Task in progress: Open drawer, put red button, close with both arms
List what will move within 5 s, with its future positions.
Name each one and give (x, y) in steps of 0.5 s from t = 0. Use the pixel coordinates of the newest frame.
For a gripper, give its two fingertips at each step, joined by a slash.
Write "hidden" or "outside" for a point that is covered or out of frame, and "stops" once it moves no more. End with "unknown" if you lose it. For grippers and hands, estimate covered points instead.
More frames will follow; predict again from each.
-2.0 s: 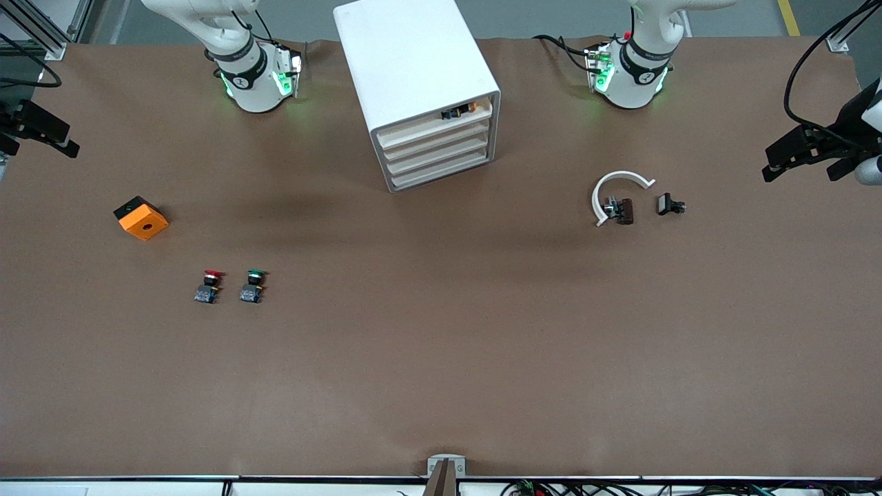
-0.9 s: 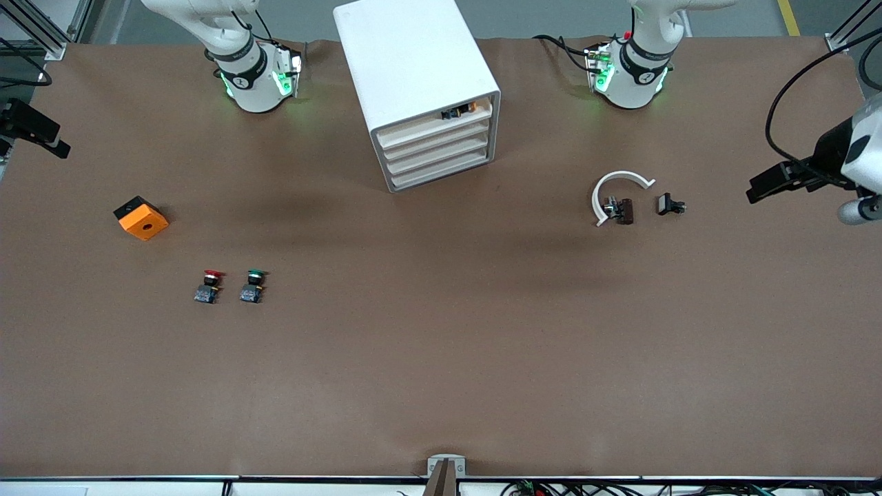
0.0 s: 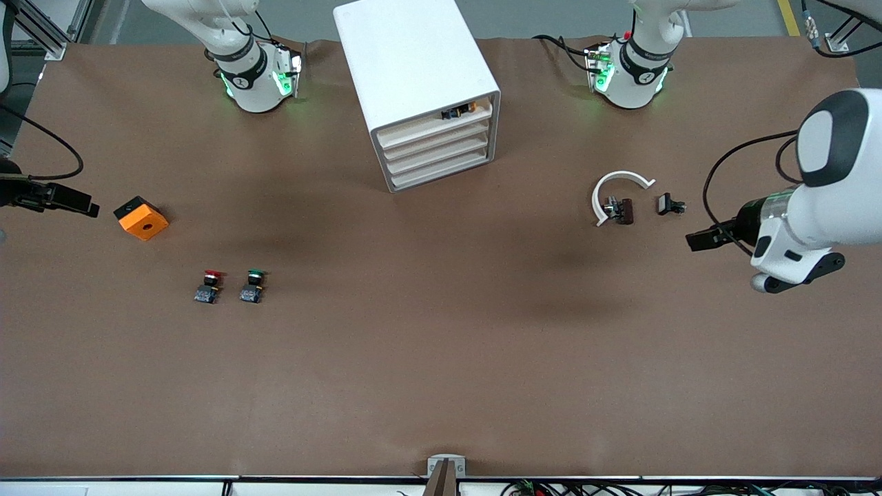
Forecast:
robot's left gripper: (689, 240)/(732, 224) (644, 259)/(680, 235) (586, 254)/(615, 223) (544, 225)/(567, 192) (537, 189)/(559, 156) (537, 174)/(557, 141) (534, 175)/(553, 141) (525, 174)/(543, 141) (563, 191)/(579, 159) (551, 186)/(567, 156) (522, 200)/(534, 169)
robot's right gripper: (46, 207)/(96, 212) (70, 226)/(117, 230) (102, 250)/(144, 256) (131, 281)/(170, 287) (160, 295)/(195, 303) (175, 295)/(208, 304) (183, 292)/(216, 300) (186, 289)/(217, 298) (197, 292)/(211, 296) stops

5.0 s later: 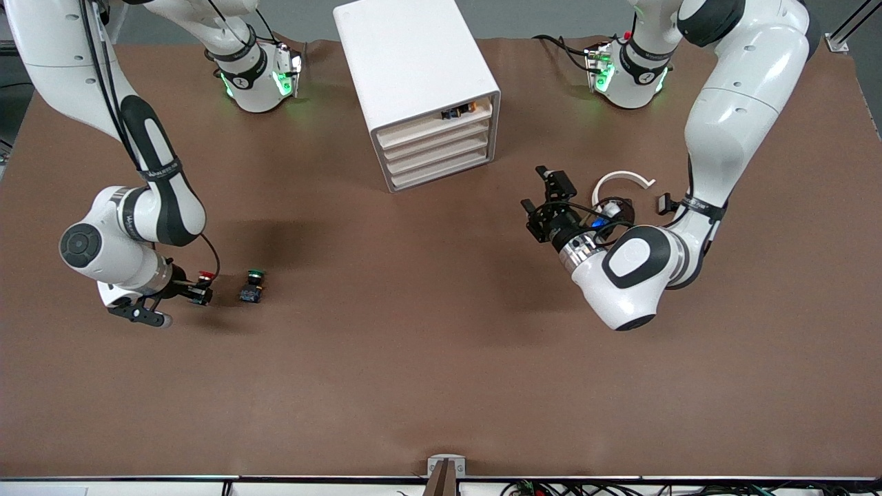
red push button: (203, 288) (195, 285) (191, 277) (193, 270) (202, 265) (223, 262) (240, 262) (261, 260) (278, 259) (297, 258) (307, 258)
robot's left gripper: (524, 198)/(538, 167) (494, 207)/(501, 176) (464, 190)/(471, 160) (462, 184)/(466, 163) (451, 171)/(455, 150) (458, 160)/(462, 141) (462, 155)/(464, 138) (459, 148)/(462, 132) (454, 139)/(456, 125) (452, 131)/(452, 128) (452, 132)/(452, 128)
robot's right gripper: (191, 294)/(206, 298) (181, 292)/(196, 298) (184, 284)/(198, 291) (176, 273)/(191, 280) (186, 266)/(200, 275) (213, 264)/(226, 274) (226, 264)/(239, 275) (243, 261)/(255, 274) (261, 258)/(273, 271) (283, 256)/(293, 270) (291, 257)/(302, 271)

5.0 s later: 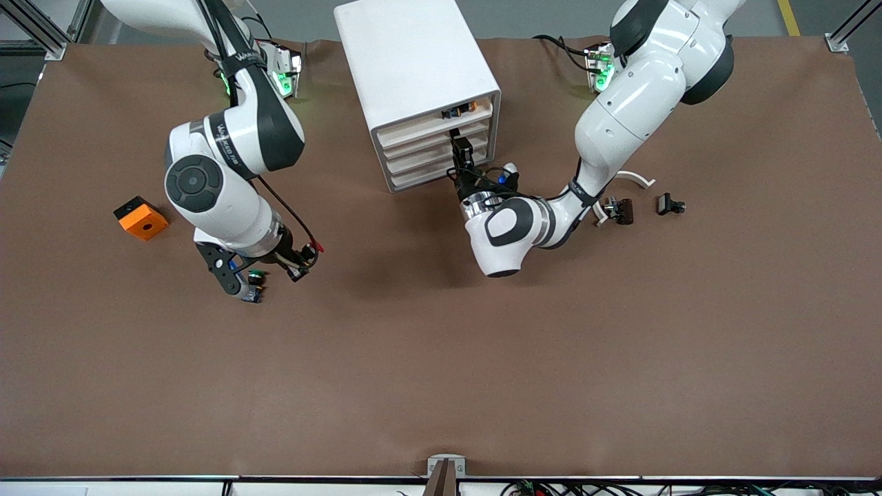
red push button: (307, 258) (320, 255) (353, 248) (387, 227) (422, 206) (455, 186) (469, 176) (475, 168) (478, 165) (482, 172) (482, 172)
white drawer: (419, 96) (424, 110) (430, 124) (434, 135) (438, 145) (442, 154) stops
robot's left gripper: (452, 132)/(452, 128) (459, 145)/(460, 142) (468, 160)/(469, 157) (476, 172)/(476, 169) (486, 185)/(486, 181) (508, 194)/(510, 181) (512, 204)/(515, 180) (542, 218)/(548, 188) (582, 242)/(596, 205) (613, 256)/(636, 221) (647, 264)/(678, 239)
robot's right gripper: (292, 257)/(302, 271) (305, 253)/(314, 268) (338, 246)/(347, 261) (379, 231)/(386, 246) (418, 208)/(425, 224) (441, 182)/(447, 198) (458, 171)/(462, 187) (460, 166)/(464, 182) (463, 161)/(467, 176) (469, 171)/(473, 186) (470, 170)/(475, 186)

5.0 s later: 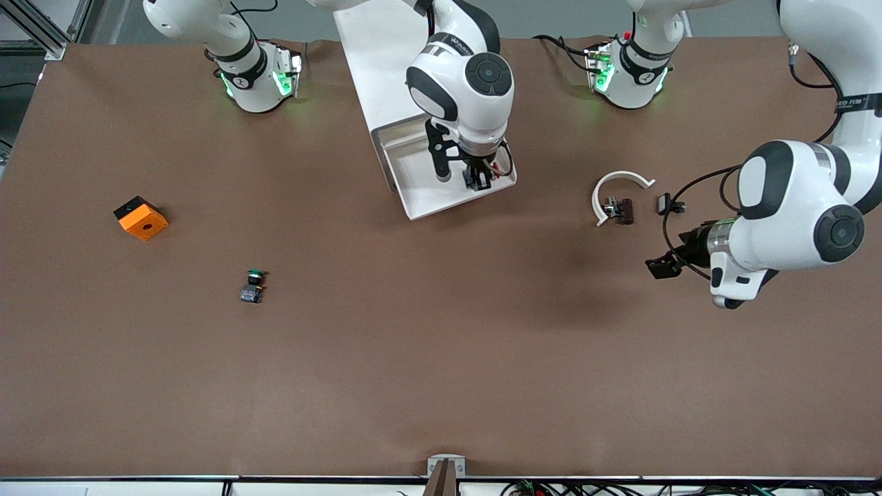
robot's left gripper: (649, 264)/(679, 240) (682, 259)/(722, 247) (710, 250)/(755, 242) (722, 247)/(771, 243) (724, 222)/(777, 219) (717, 215)/(769, 213) (668, 247)/(715, 248) (579, 280)/(621, 276) (499, 269)/(537, 257) (449, 234)/(485, 221) (436, 221)/(471, 208)
robot's right gripper: (470, 170)/(475, 186) (472, 167)/(476, 182) (470, 161)/(477, 184) (456, 153)/(470, 189) (423, 159)/(450, 192) (337, 188)/(376, 214) (215, 217)/(262, 233) (93, 229)/(143, 240) (65, 228)/(119, 237) stops

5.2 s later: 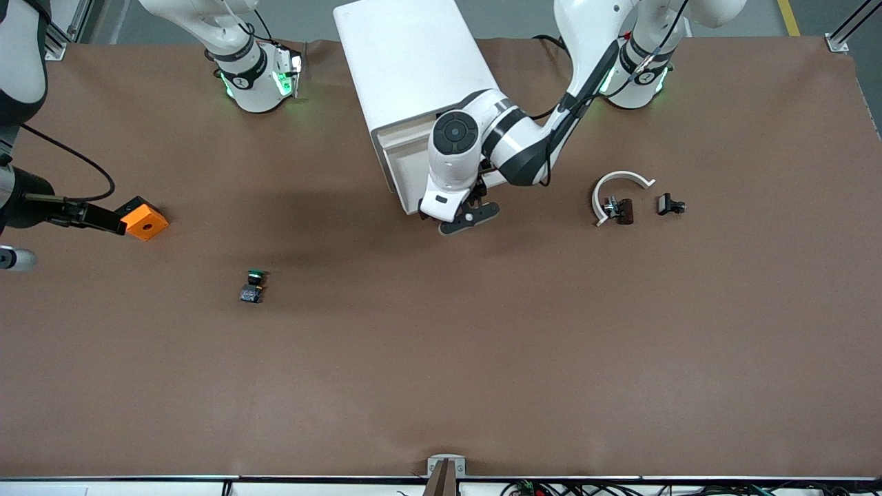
white drawer: (440, 149) (432, 129) (424, 108) (420, 98) stops
robot's left gripper: (433, 215)/(468, 202) (419, 196)/(453, 182) (407, 179)/(440, 165) (400, 168)/(433, 154) (398, 166)/(431, 152) (418, 207)/(451, 191) (513, 256)/(552, 244) (661, 250)/(706, 247) (756, 228)/(809, 228) (769, 192)/(830, 195) (764, 182)/(826, 184)
robot's right gripper: (72, 222)/(123, 230) (69, 200)/(120, 207) (64, 199)/(115, 207) (60, 196)/(111, 205) (41, 181)/(92, 191) (14, 167)/(69, 173) (20, 161)/(75, 164) (25, 159)/(80, 163) stops

